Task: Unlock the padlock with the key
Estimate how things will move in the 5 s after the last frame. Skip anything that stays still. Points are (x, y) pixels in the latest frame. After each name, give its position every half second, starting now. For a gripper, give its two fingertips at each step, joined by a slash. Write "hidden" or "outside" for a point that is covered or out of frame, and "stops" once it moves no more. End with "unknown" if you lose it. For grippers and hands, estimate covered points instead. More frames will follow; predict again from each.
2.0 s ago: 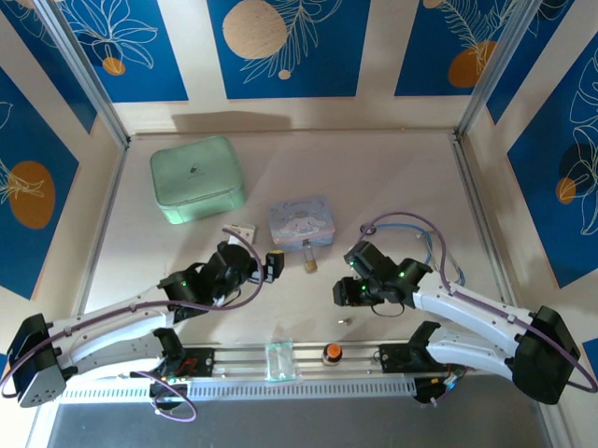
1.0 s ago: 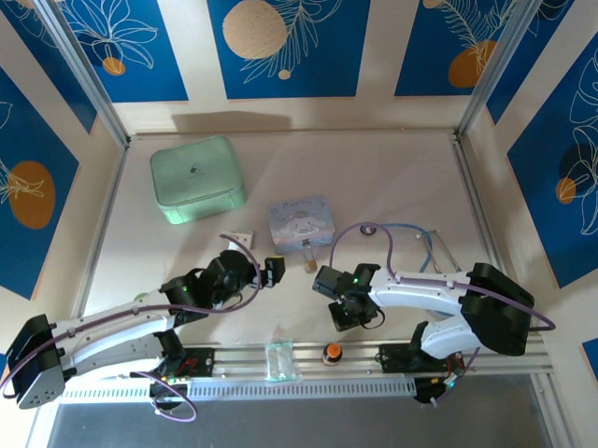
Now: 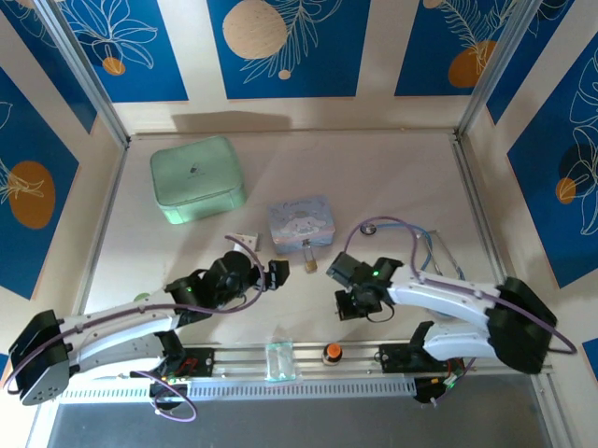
small silver key: (338, 312) (334, 273) (322, 267) (318, 262) (314, 256) (313, 247) (311, 247) (314, 248) (324, 252) (334, 256) (335, 262)
robot's left gripper: (254, 253)/(282, 258) (287, 252)/(309, 256) (308, 255)/(320, 255) (317, 254)/(318, 254) (313, 247)/(313, 247) (309, 237)/(309, 237) (310, 234)/(310, 234) (310, 233)/(310, 233) (286, 234)/(300, 233) (290, 260)/(310, 261) (302, 259)/(320, 261)
robot's right gripper: (352, 304)/(352, 304) (348, 268)/(348, 268) (333, 261)/(333, 261) (329, 258)/(329, 258) (323, 249)/(338, 254) (317, 237)/(322, 237) (316, 236)/(317, 236) (316, 236)/(316, 236) (323, 241)/(323, 241) (346, 253)/(346, 253) (349, 258)/(349, 258)

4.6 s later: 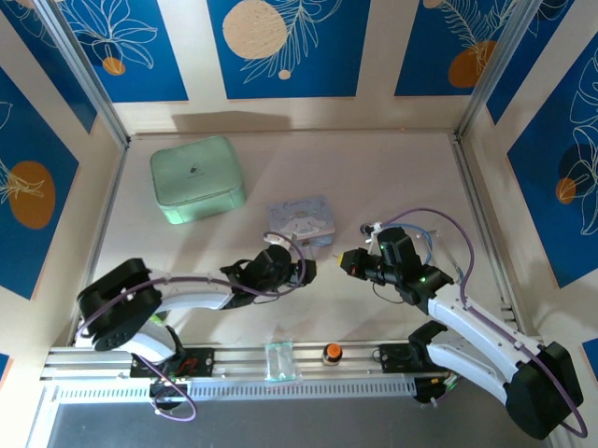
small silver key: (336, 257) (335, 263) (334, 269) (332, 272) (332, 271) (330, 271) (323, 270) (316, 268) (315, 265) stops
robot's left gripper: (291, 261)/(312, 263) (302, 258)/(320, 260) (311, 257)/(320, 258) (313, 258)/(321, 258) (317, 256)/(322, 256) (315, 256)/(318, 255) (309, 252)/(311, 251) (305, 249)/(307, 248) stops
robot's right gripper: (347, 254)/(347, 254) (349, 259)/(349, 259) (349, 261)/(349, 261) (340, 271)/(340, 271) (343, 269)/(343, 269) (337, 273)/(337, 273) (327, 271)/(327, 271) (324, 266)/(324, 266) (324, 262)/(324, 262) stops

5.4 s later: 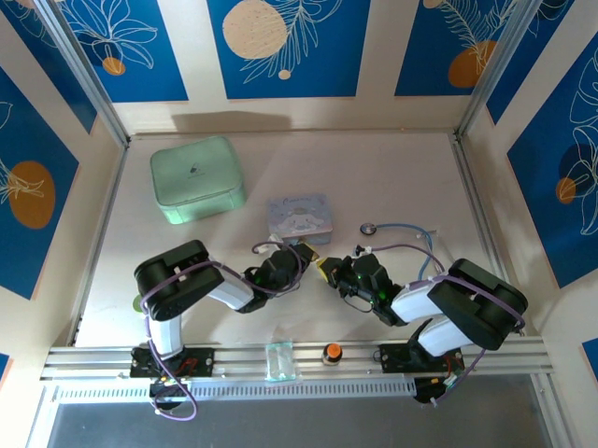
robot's right gripper: (326, 257)/(326, 257) (318, 253)/(318, 253) (316, 254)/(316, 255) (318, 260)/(318, 260) (317, 255)/(318, 258) (322, 256)/(327, 261) (330, 259)/(330, 259) (322, 262)/(322, 262) (320, 253)/(320, 253) (319, 253)/(325, 252) (316, 265)/(322, 263)

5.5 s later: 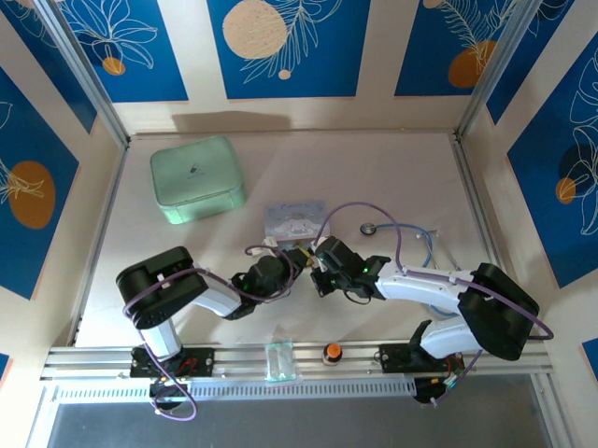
small silver key: (314, 265) (314, 265) (313, 265) (313, 264) (312, 262) (313, 267) (310, 276) (303, 280) (296, 285) (291, 286) (281, 287)
brass padlock: (306, 256) (306, 256) (306, 256) (306, 255) (306, 253) (309, 257) (306, 264) (300, 267) (294, 271) (288, 271) hidden
robot's left gripper: (305, 254)/(306, 252) (305, 253)/(306, 252) (305, 254)/(306, 252) (305, 253)/(306, 252) (304, 253)/(305, 251) (310, 254)/(311, 253) (305, 261)/(311, 257) (297, 266)/(307, 262) (293, 266)/(298, 265) (286, 267)/(287, 266) (279, 265)/(285, 266)
robot's right gripper: (321, 269)/(323, 268) (320, 265)/(322, 264) (322, 265)/(333, 261) (315, 263)/(324, 259) (315, 261)/(316, 260) (318, 267)/(319, 267) (315, 273)/(315, 273) (308, 278)/(308, 278) (300, 281)/(300, 281) (298, 275)/(306, 274) (317, 265)/(326, 265)

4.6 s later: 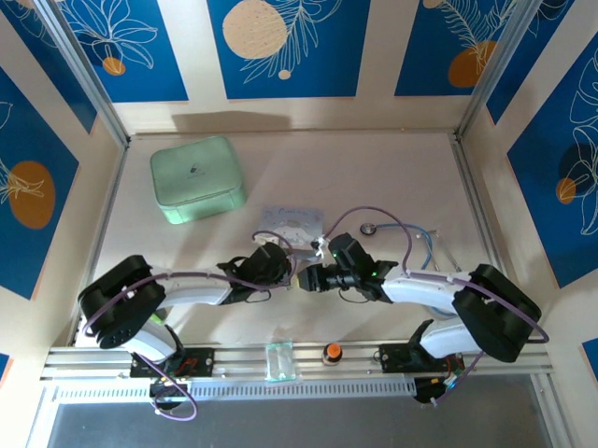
small silver key: (290, 286) (279, 287) hidden hidden hidden (288, 286) (287, 286) (288, 286) (287, 285) (283, 280) (279, 275)
robot's left gripper: (285, 266)/(287, 266) (277, 267)/(284, 268) (275, 276)/(282, 279) (283, 277)/(291, 280) (279, 268)/(295, 273) (257, 257)/(277, 259) (263, 260)/(282, 261) (259, 257)/(279, 259) (255, 232)/(278, 234) (261, 219)/(281, 221) (260, 222)/(277, 222)
robot's right gripper: (302, 272)/(310, 270) (320, 265)/(329, 265) (321, 266)/(330, 266) (323, 268)/(333, 268) (316, 269)/(327, 269) (289, 270)/(301, 268) (290, 270)/(300, 268) (292, 266)/(294, 266) (296, 264)/(297, 264) (294, 260)/(295, 260) (292, 256)/(292, 256)

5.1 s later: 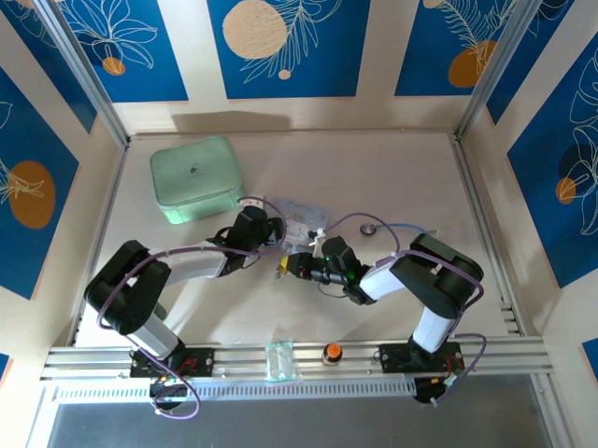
small silver key: (278, 274) (286, 275) (294, 277) (300, 277) (305, 276) (306, 275) (305, 276) (304, 276) (303, 277) hidden hidden
brass padlock: (284, 261) (291, 262) (298, 263) (303, 263) (307, 262) (309, 261) (307, 261) (306, 261) (304, 261) (304, 261) hidden
robot's left gripper: (260, 223)/(277, 222) (261, 223)/(276, 222) (264, 228)/(279, 227) (263, 235)/(283, 235) (269, 229)/(290, 230) stops
robot's right gripper: (291, 255)/(292, 255) (297, 256)/(297, 257) (309, 256)/(310, 256) (315, 257)/(315, 257) (318, 255)/(318, 256) (333, 258)/(333, 258) (329, 255)/(336, 260) (318, 263)/(332, 263) (312, 263)/(328, 263) (306, 265)/(323, 264) (303, 266)/(319, 263)

